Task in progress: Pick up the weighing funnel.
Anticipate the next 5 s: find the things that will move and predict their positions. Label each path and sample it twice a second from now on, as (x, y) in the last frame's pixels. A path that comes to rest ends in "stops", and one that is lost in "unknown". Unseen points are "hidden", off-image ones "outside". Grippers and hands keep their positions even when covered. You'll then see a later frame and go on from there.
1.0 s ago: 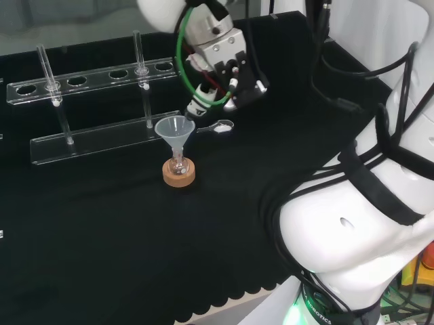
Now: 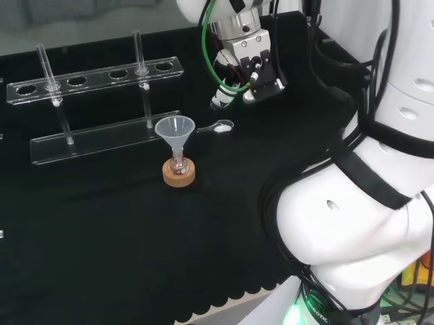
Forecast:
robot's hand: (217, 87) (218, 94) (231, 103) (232, 111) (228, 116) (227, 119) (226, 122) (221, 125) (221, 127) (224, 128) (228, 130)

